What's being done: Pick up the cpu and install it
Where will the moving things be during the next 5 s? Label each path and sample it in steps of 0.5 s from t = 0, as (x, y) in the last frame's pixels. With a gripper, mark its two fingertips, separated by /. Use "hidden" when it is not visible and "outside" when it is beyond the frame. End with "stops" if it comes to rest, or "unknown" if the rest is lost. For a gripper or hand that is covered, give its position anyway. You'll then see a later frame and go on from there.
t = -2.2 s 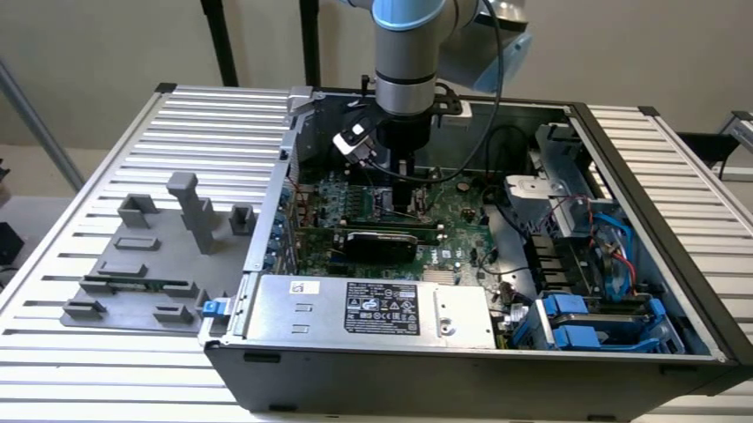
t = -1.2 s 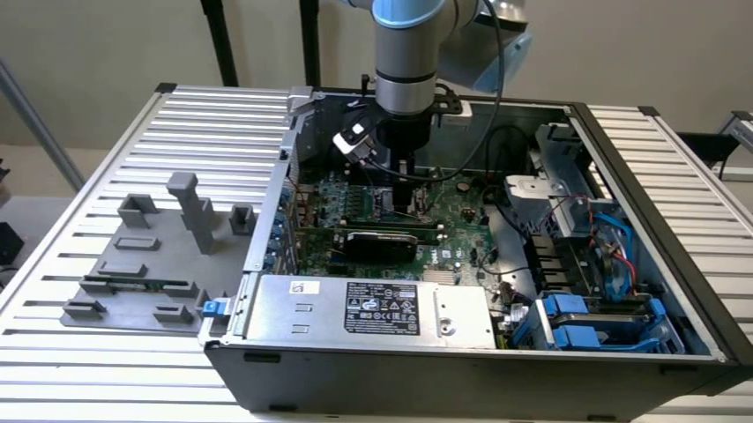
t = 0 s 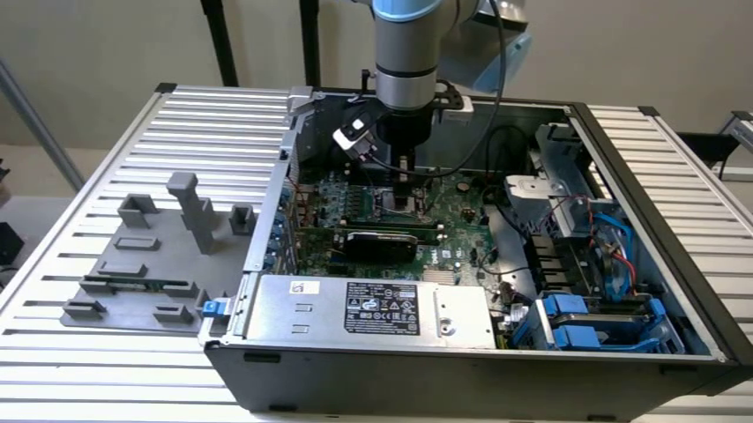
gripper: (400, 205)/(400, 197) (400, 199)/(400, 198) (400, 199)/(400, 199) (400, 199)/(400, 199) (400, 199)/(400, 199) (404, 198)/(404, 197) (410, 191)/(410, 190) (419, 181)/(419, 181) (432, 171)/(432, 171) (447, 167)/(447, 167) (460, 169)/(460, 169)

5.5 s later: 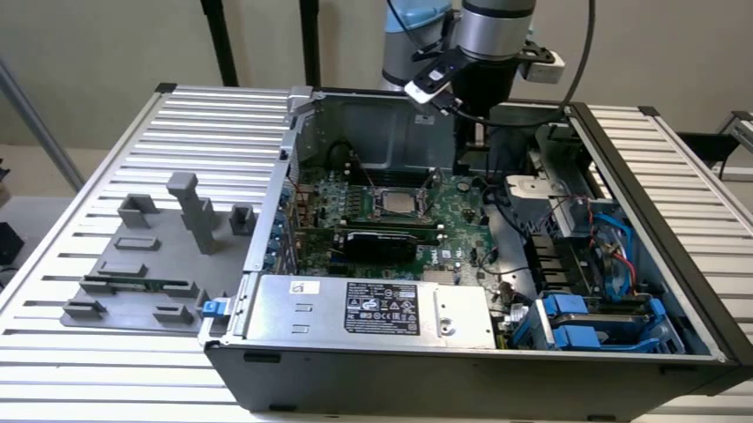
metal CPU socket cover frame: (429, 192) (429, 192) (429, 192) (429, 192) (429, 191) (426, 191) (423, 190) (420, 189) (408, 197) (400, 201) (400, 201)
gripper: (459, 175)/(459, 175) (458, 179)/(458, 179) (457, 184)/(457, 184) (456, 186)/(456, 186) (452, 186)/(452, 186) (446, 186)/(446, 186) (438, 185)/(438, 185) (429, 185)/(429, 185) (418, 186)/(417, 185) (407, 187)/(407, 187) (396, 188)/(396, 188)

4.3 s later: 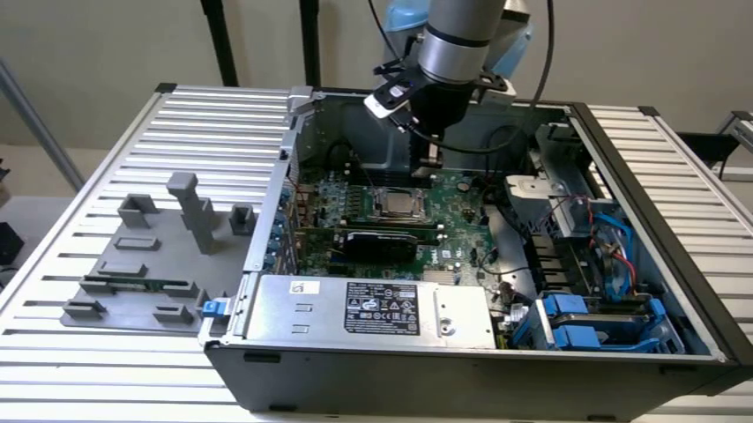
gripper: (411, 186)/(411, 186) (401, 188)/(401, 187) (390, 189)/(390, 189) (382, 191)/(382, 191) (380, 192)/(380, 191) (381, 193)/(381, 192) (381, 196)/(381, 195) (380, 200)/(380, 200) (377, 203)/(377, 203) stops

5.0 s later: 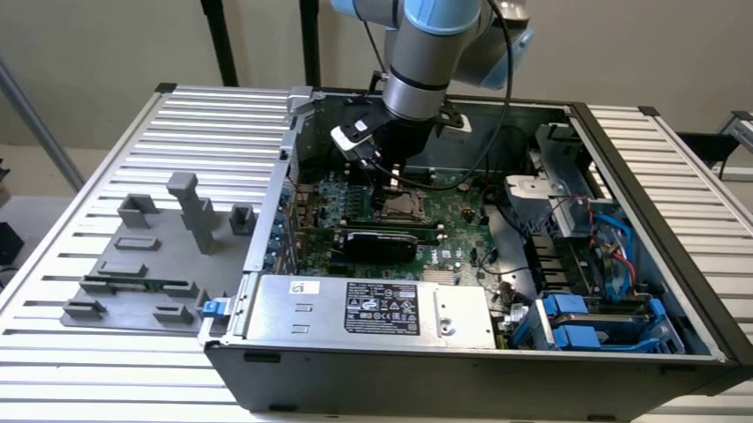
gripper: (377, 207)/(377, 207) (376, 204)/(376, 204) (371, 202)/(371, 201) (370, 201)/(370, 201) (370, 201)/(369, 201) (370, 201)/(369, 201) (369, 201)/(369, 200) (369, 197)/(369, 197) (367, 193)/(367, 193) (363, 192)/(363, 192) (358, 189)/(358, 188)

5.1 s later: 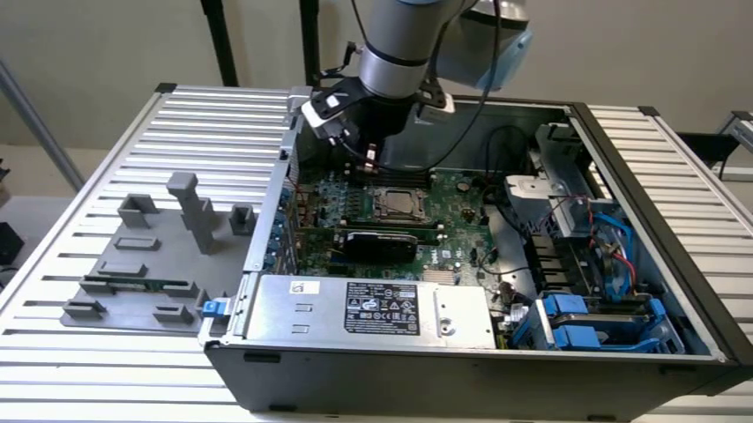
gripper: (358, 187)/(358, 187) (354, 179)/(354, 179) (354, 175)/(354, 175) (352, 172)/(352, 171) (349, 167)/(349, 167) (345, 163)/(345, 163) (346, 161)/(346, 160) (348, 160)/(348, 160) (352, 160)/(352, 159) (359, 158)/(359, 157) (368, 158)/(368, 158)

